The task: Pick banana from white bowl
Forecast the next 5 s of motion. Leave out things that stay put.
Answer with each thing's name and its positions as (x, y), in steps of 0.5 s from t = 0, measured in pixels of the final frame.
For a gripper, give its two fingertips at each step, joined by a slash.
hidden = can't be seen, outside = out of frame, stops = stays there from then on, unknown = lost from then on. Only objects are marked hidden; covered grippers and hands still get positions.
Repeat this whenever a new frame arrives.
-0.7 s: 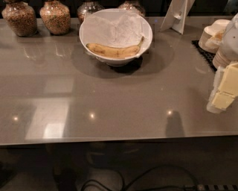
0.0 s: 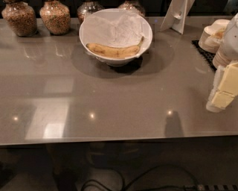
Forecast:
robot gripper: (212, 109)/(208, 43) (195, 92)/(194, 27) (178, 76)/(180, 12) (161, 63)/(167, 1) (146, 55)/(152, 0) (134, 50)/(139, 3) (126, 49)/(128, 12) (119, 48)/(118, 20) (115, 53)/(114, 31) (115, 59)/(112, 39) (115, 59)/(112, 44)

